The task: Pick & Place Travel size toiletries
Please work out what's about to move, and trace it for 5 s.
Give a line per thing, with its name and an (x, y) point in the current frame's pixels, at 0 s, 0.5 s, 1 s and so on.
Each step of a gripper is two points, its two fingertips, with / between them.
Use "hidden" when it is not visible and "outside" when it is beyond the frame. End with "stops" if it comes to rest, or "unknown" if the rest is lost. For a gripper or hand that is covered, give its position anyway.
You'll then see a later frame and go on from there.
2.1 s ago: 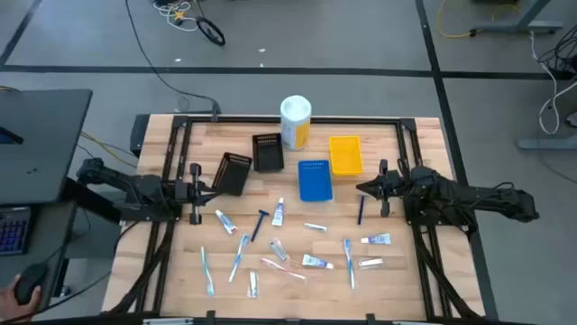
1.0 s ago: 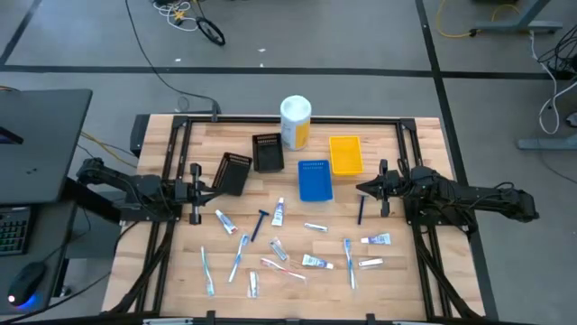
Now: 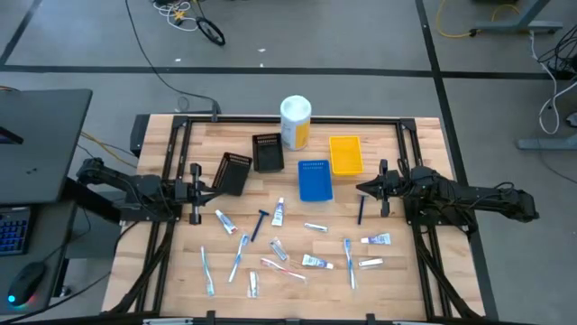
robot's left gripper: (224, 192)/(224, 193) (223, 180)/(223, 180) (223, 179)/(223, 180) (223, 179)/(223, 180) (223, 179)/(223, 180) (207, 153)/(208, 153) (206, 153)/(206, 154) (197, 137)/(198, 138) (222, 154)/(223, 156) (233, 156)/(234, 157) (239, 168)/(240, 169)

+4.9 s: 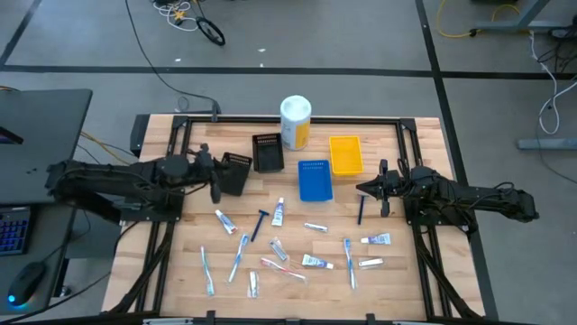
robot's left gripper: (239, 168)/(239, 169) (239, 164)/(240, 166) (240, 166)/(241, 169) (240, 169)/(241, 174) (240, 182)/(240, 187) (237, 189)/(237, 194) (237, 200)/(237, 205) (241, 203)/(241, 208) (239, 208)/(238, 213) (238, 210)/(237, 217) (228, 215)/(227, 224)
robot's right gripper: (356, 187)/(356, 187) (356, 187)/(356, 187) (356, 187)/(356, 187) (356, 190)/(356, 190) (361, 181)/(361, 181) (381, 140)/(381, 140) (380, 140)/(380, 140) (381, 139)/(381, 139) (375, 143)/(375, 143) (368, 151)/(369, 149) (357, 162)/(359, 157)

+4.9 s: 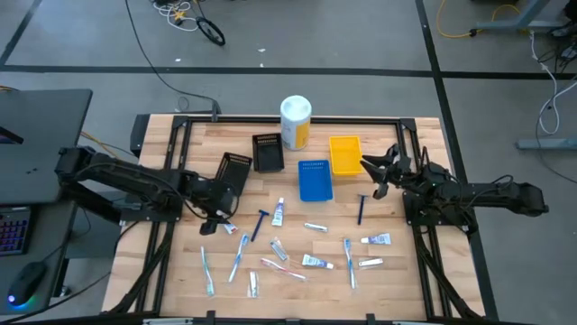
white toothpaste tube with red and blue print: (226, 222) (226, 222) (226, 220) (226, 219) (228, 211) (235, 193) (240, 178) (235, 177) stops
robot's left gripper: (231, 215)/(229, 224) (227, 215)/(225, 224) (226, 217)/(224, 227) (224, 215)/(221, 225) (226, 215)/(225, 220) (247, 199)/(247, 204) (232, 174)/(234, 179) (228, 170)/(232, 176) (240, 170)/(244, 177) (251, 200)/(254, 207) (257, 214)/(260, 221)
robot's right gripper: (359, 161)/(361, 156) (349, 167)/(350, 162) (325, 168)/(326, 163) (308, 170)/(309, 164) (305, 172)/(306, 166) (305, 172)/(306, 166) (305, 172)/(306, 166) (305, 172)/(306, 166) (305, 170)/(307, 163) (304, 169)/(307, 162) (306, 177)/(308, 171)

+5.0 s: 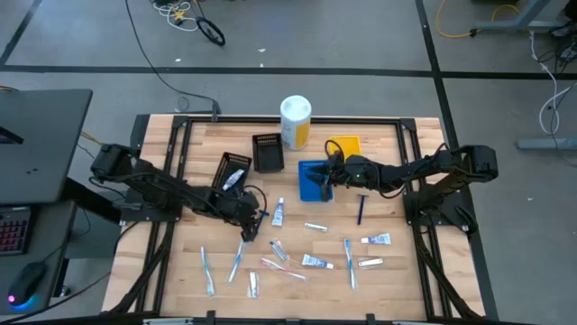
robot's left gripper: (257, 214)/(260, 221) (259, 217)/(262, 225) (260, 216)/(264, 224) (260, 218)/(265, 224) (254, 216)/(258, 221) (254, 216)/(255, 218) (271, 189)/(272, 190) (267, 148)/(269, 149) (267, 144)/(269, 146) (265, 144)/(270, 148) (255, 146)/(259, 151)
robot's right gripper: (306, 177)/(308, 171) (306, 192)/(308, 185) (306, 192)/(308, 185) (306, 192)/(307, 184) (305, 191)/(307, 184) (305, 191)/(307, 184) (305, 191)/(307, 184) (305, 191)/(307, 184) (306, 189)/(308, 182) (306, 189)/(308, 182) (307, 184)/(309, 176)

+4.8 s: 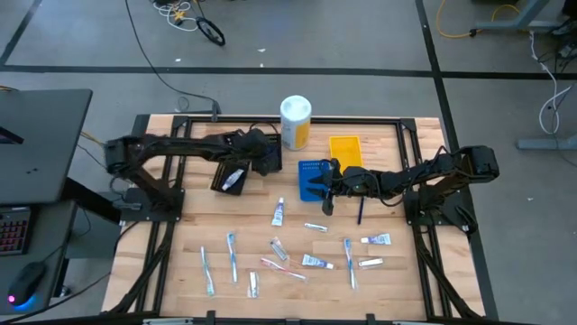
mini white toothpaste tube: (316, 227) (316, 227) (316, 227) (316, 227) (316, 227) (316, 227) (315, 227) (311, 200) (314, 173) stops
robot's left gripper: (260, 150)/(265, 154) (242, 149)/(246, 154) (244, 179)/(247, 185) (250, 191)/(251, 198) stops
robot's right gripper: (306, 189)/(308, 182) (307, 180)/(310, 172) (306, 189)/(307, 181) (295, 202)/(296, 193) (315, 221)/(316, 212) (323, 234)/(323, 226) (323, 230)/(323, 225) (315, 203)/(316, 199) (323, 179)/(324, 175) (325, 180)/(326, 174) (315, 183)/(316, 177)

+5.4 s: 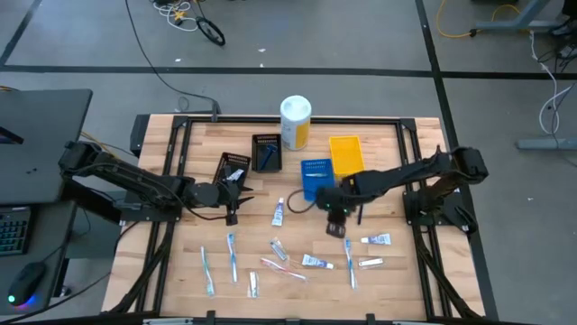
blue and white wrapped toothbrush: (350, 264) (350, 264) (350, 264) (350, 264) (348, 264) (347, 264) (345, 264) (339, 215) (347, 163) (349, 150) (351, 156)
robot's right gripper: (331, 223)/(333, 217) (343, 246)/(348, 242) (347, 258)/(353, 256) (339, 268)/(345, 265) (347, 260)/(352, 257) (345, 261)/(350, 258) (337, 261)/(339, 260) (320, 216)/(321, 215) (346, 151)/(348, 150) (348, 141)/(350, 140) (347, 151)/(349, 149)

